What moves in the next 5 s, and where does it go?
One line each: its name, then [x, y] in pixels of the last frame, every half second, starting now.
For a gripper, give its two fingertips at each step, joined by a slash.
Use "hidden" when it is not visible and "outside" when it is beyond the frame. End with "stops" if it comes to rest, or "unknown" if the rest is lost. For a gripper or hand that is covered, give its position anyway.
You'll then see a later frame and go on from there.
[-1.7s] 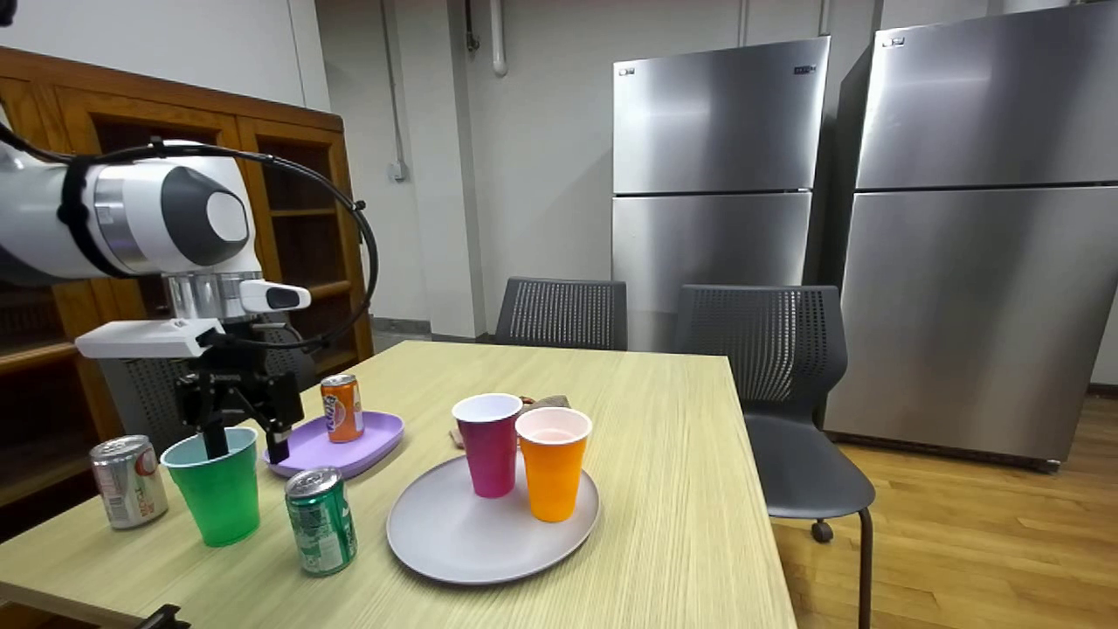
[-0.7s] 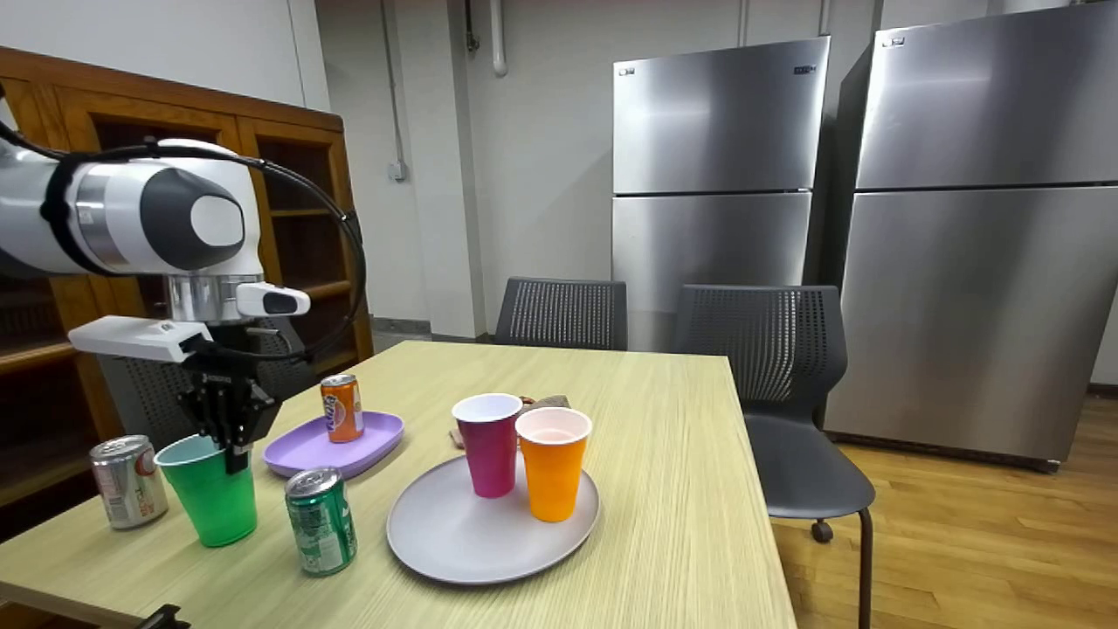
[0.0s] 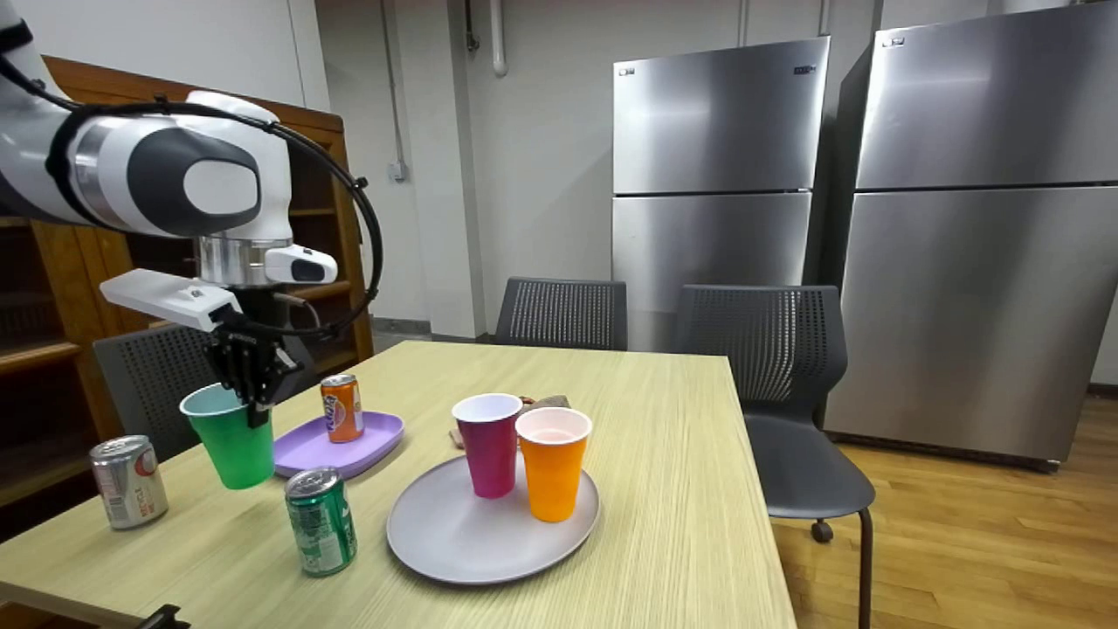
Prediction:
green plastic cup: [232, 435] [277, 423] [321, 411] [355, 408] [378, 429] [404, 459] [424, 476] [441, 489] [444, 499] stops
gripper: [258, 425]/[256, 424] [301, 411]/[298, 410] [344, 406]/[342, 405] [377, 404]/[375, 403] [401, 425]/[399, 423] [425, 458]/[423, 456] [455, 478]/[452, 476] [464, 488]/[461, 487] [469, 497]/[458, 489] [491, 505]/[449, 474] [509, 453]/[448, 423]

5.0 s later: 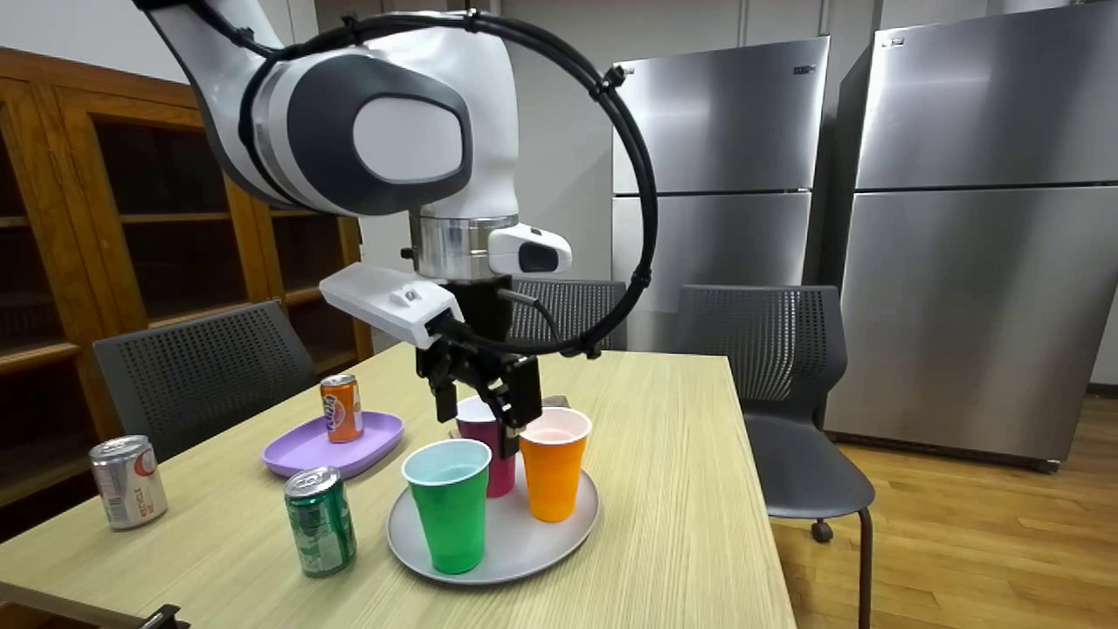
green soda can: [320, 521] [320, 521] [320, 521] [320, 521] [320, 521] [320, 521] [320, 521] [319, 513] [319, 502] [318, 491] [296, 457]
gripper: [509, 453]/[448, 423] [458, 399]/[394, 378] [341, 387]/[276, 374] [283, 415]/[215, 404] [286, 435]/[219, 424] [317, 462]/[255, 448] [338, 502]/[278, 485] [344, 524]/[285, 505] [334, 528]/[295, 516] [333, 505]/[292, 496] [309, 460]/[268, 453]

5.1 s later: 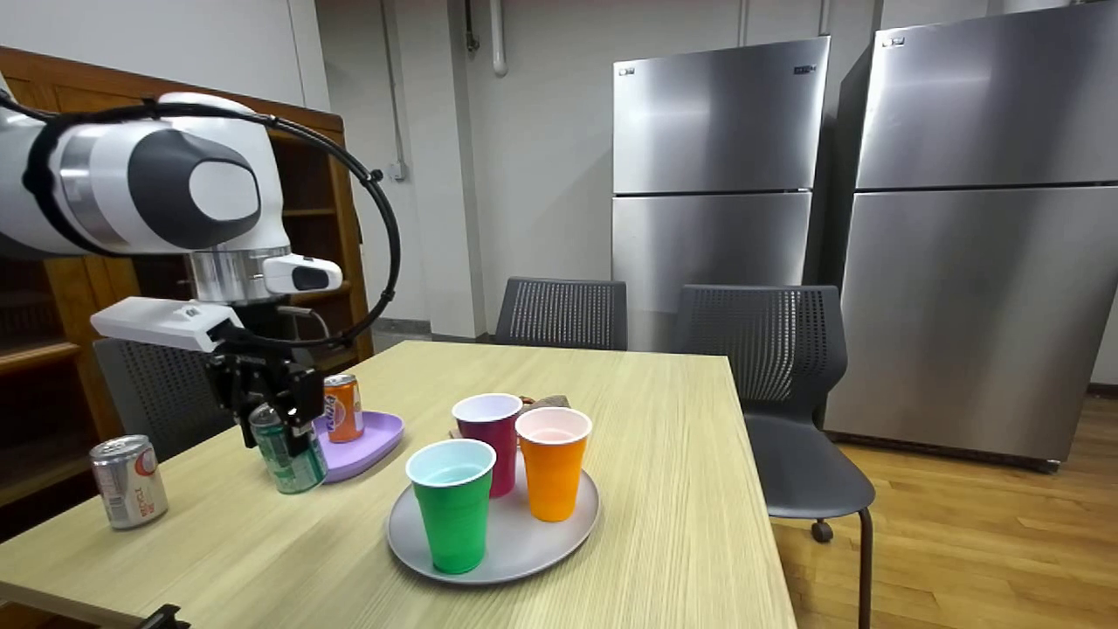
green soda can: [288, 447] [275, 423] [293, 408] [327, 410] [347, 417] [350, 421] stops
gripper: [300, 451]/[259, 445] [282, 427]/[247, 418] [295, 411]/[265, 403] [336, 412]/[310, 404] [353, 420]/[328, 413] [360, 425]/[335, 419] [366, 422]/[332, 413] [361, 409]/[324, 401] [319, 404]/[278, 397] [242, 405]/[192, 400] [160, 406]/[97, 405]

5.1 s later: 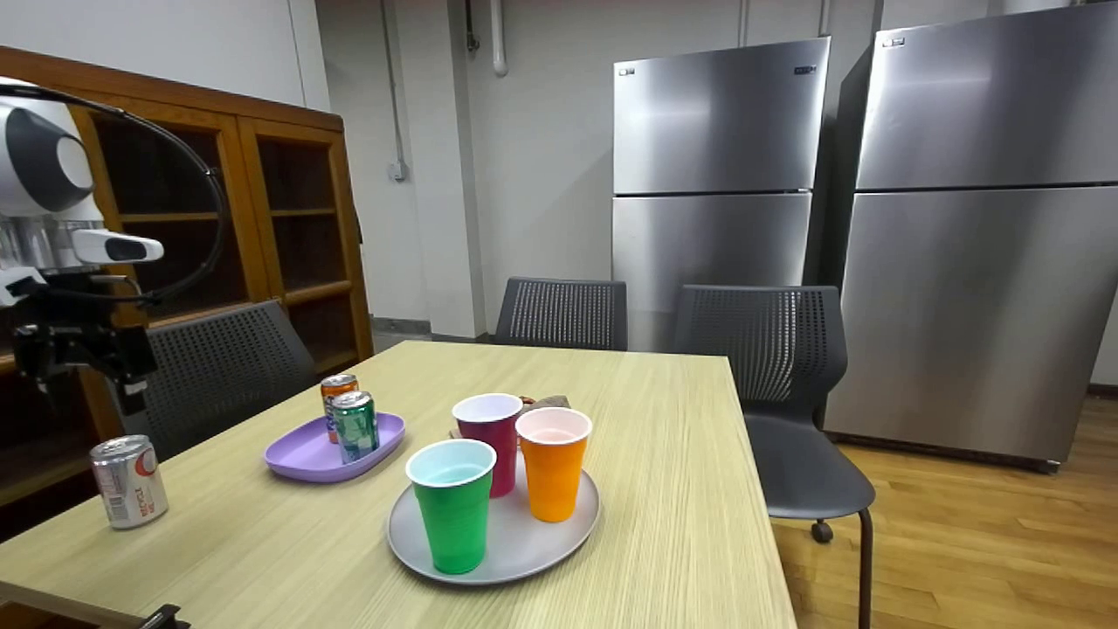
silver soda can: [129, 482] [129, 482] [129, 482] [129, 482] [129, 482] [129, 482] [129, 482] [148, 469] [167, 455] [188, 441] [228, 428]
gripper: [139, 409]/[72, 409] [107, 417]/[33, 420] [108, 415]/[35, 417] [133, 445]/[62, 448] [139, 464]/[69, 467] [145, 470]/[77, 471] [154, 469]/[87, 470] [147, 475]/[104, 476] [156, 468]/[114, 469] [208, 436]/[169, 436] [270, 406]/[235, 404]

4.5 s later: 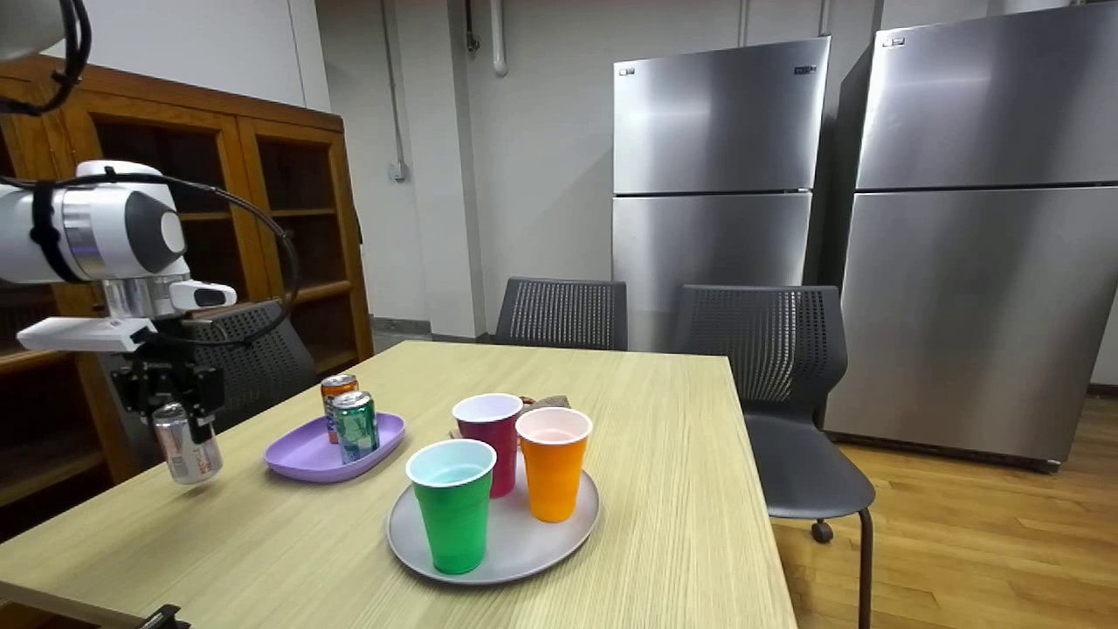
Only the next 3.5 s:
silver soda can: [185, 442] [225, 429] [265, 416] [293, 411] [298, 423] stops
gripper: [203, 439]/[164, 438] [267, 407]/[232, 405] [295, 400]/[263, 397] [308, 410]/[277, 406] [311, 422]/[281, 419] [320, 412]/[275, 406] [319, 380]/[274, 374] [306, 365]/[260, 358]

